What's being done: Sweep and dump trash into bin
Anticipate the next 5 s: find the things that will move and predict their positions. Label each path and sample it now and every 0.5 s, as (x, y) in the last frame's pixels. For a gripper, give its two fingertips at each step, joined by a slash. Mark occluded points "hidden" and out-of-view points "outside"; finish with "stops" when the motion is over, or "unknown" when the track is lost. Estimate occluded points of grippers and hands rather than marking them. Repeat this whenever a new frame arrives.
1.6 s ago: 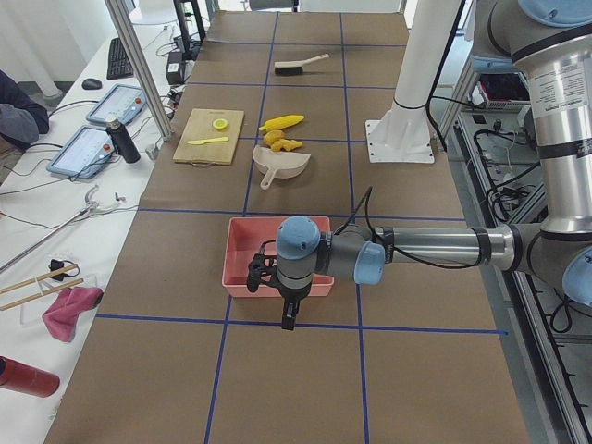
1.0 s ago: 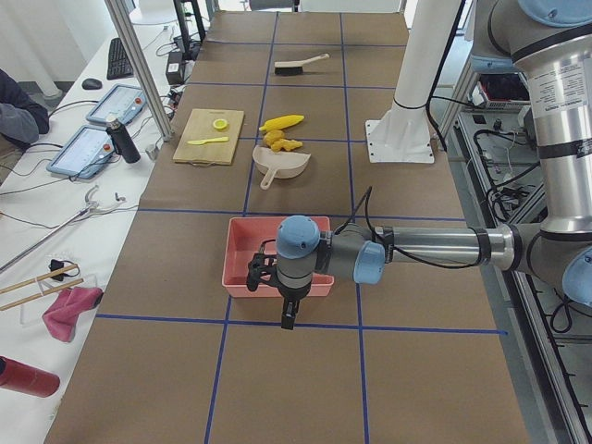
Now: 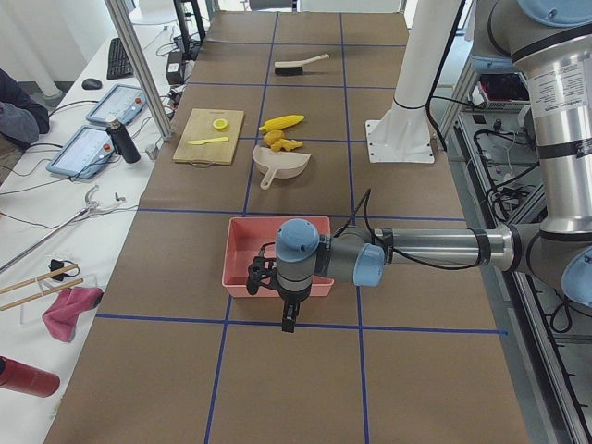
beige hand brush with black bristles: (297, 66) (297, 66) (297, 66) (297, 66) (297, 66) (297, 66) (297, 66) (296, 63) (294, 57) (286, 63) (278, 69)
robot's left gripper: (290, 326)/(296, 294) (290, 327)/(296, 295) (290, 327)/(297, 295) (290, 327)/(296, 295) (287, 324)/(294, 292) (279, 304)/(288, 274) (272, 272)/(287, 245) (267, 214)/(287, 198) (270, 180)/(291, 166) (262, 167)/(283, 156) (261, 170)/(285, 166)
robot's right gripper: (298, 12)/(296, 5) (298, 21)/(299, 14) (305, 46)/(302, 37) (307, 59)/(305, 51) (312, 68)/(311, 60) (314, 70)/(313, 61) (315, 70)/(315, 62) (316, 68)/(316, 65) (315, 61)/(315, 59) (306, 62)/(306, 59) (300, 69)/(299, 64)

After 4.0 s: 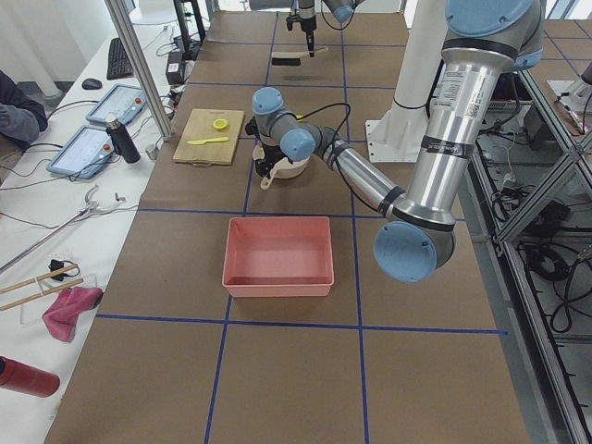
beige hand brush with black bristles: (294, 56) (285, 63) (277, 70) (287, 88) (296, 105) (298, 117) (299, 126) (301, 135) (302, 138) (304, 134) (306, 130)
yellow corn cob: (282, 122) (282, 122) (282, 122) (282, 122) (283, 123) (285, 128) hidden hidden hidden hidden (286, 147)
robot's left gripper: (269, 178)/(290, 164) (261, 167)/(283, 156) (262, 171)/(285, 167) (263, 175)/(285, 174) (258, 176)/(280, 176) (261, 180)/(281, 179) (265, 180)/(280, 180) stops
robot's right gripper: (314, 61)/(314, 58) (305, 63)/(305, 59) (299, 70)/(298, 66) (304, 93)/(303, 88) (311, 107)/(309, 102) (312, 119)/(310, 115) (314, 131)/(312, 127) (318, 140)/(316, 137) (318, 144)/(318, 142) (319, 144)/(318, 142) (321, 135)/(321, 133)

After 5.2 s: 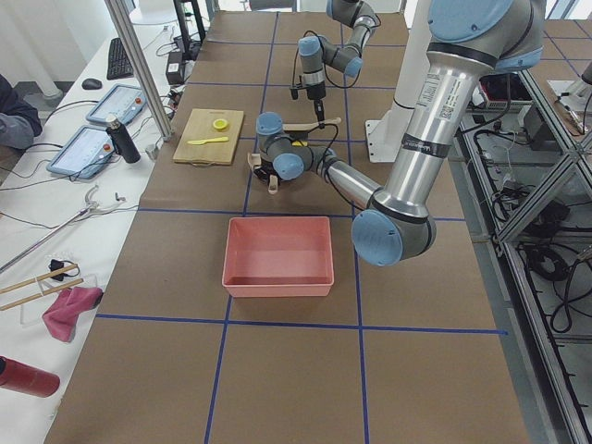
beige hand brush with black bristles: (306, 129) (309, 128) (311, 127) (310, 120) (308, 110) (307, 98) (305, 83) (304, 67) (305, 53) (306, 57) (308, 62)
beige dustpan: (277, 166) (277, 165) (277, 164) (275, 162) (274, 159) (271, 156) (267, 150) (263, 145) (251, 166) (261, 199) (271, 232)
yellow corn cob: (286, 147) (285, 147) (285, 147) (283, 145) (281, 143) (278, 140) (273, 134) (267, 129) (255, 146) (261, 176) (267, 207)
brown toy potato: hidden hidden hidden hidden hidden (264, 151) (261, 146) (257, 142) (252, 162) (264, 198) (275, 235)
robot's left gripper: (270, 184)/(278, 184) (270, 185)/(279, 185) (269, 180)/(278, 181) (268, 175)/(276, 176) (268, 173)/(276, 173) (268, 170)/(276, 170) (268, 163)/(276, 164) (266, 161)/(275, 160) (262, 176)/(271, 173) (269, 204)/(278, 198) (300, 245)/(308, 237)
robot's right gripper: (323, 132)/(323, 130) (329, 133)/(328, 131) (331, 132)/(331, 130) (331, 125)/(331, 123) (330, 111)/(330, 109) (329, 105)/(329, 102) (328, 99)/(328, 96) (326, 72)/(326, 69) (327, 54)/(327, 51) (329, 57)/(329, 54) (328, 64)/(328, 62)

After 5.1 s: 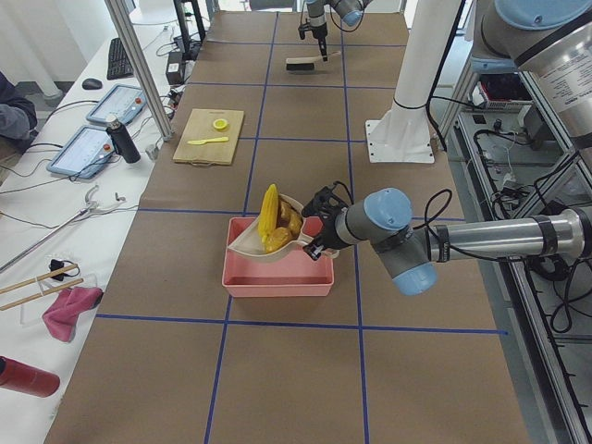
beige dustpan: (272, 236) (280, 251) (288, 260) (294, 252) (299, 244) (296, 211) (293, 176) (290, 145) (293, 154) (296, 164) (297, 166)
yellow corn cob: (268, 211) (269, 230) (266, 246) (256, 253) (245, 260) stops
brown toy potato: (277, 240) (282, 252) (284, 259) (275, 252) (266, 245) (265, 244) (265, 244) (265, 244) (265, 244) (265, 244) hidden
yellow toy ginger root: (290, 218) (297, 233) (302, 246) (303, 253) (303, 261) stops
robot's left gripper: (304, 249)/(312, 241) (319, 270)/(326, 261) (315, 264)/(323, 257) (326, 259)/(336, 253) (323, 241)/(334, 237) (292, 203)/(304, 203) (280, 167)/(290, 168) (281, 148)/(289, 149) (285, 154)/(297, 156) (267, 151)/(291, 155) (245, 204)/(271, 196)
robot's right gripper: (328, 65)/(327, 62) (328, 66)/(327, 64) (328, 67)/(327, 64) (327, 68)/(326, 65) (326, 68)/(325, 60) (311, 54)/(311, 46) (297, 32)/(296, 23) (295, 23)/(296, 14) (301, 19)/(302, 12) (303, 17)/(304, 9) (303, 14)/(304, 7)

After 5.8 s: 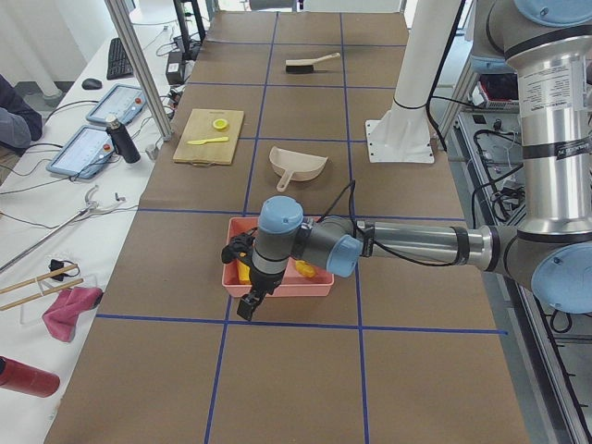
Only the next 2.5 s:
robot's left gripper: (248, 317)/(269, 294) (271, 319)/(278, 287) (276, 314)/(278, 281) (282, 322)/(282, 289) (282, 323)/(280, 290) (287, 333)/(282, 299)

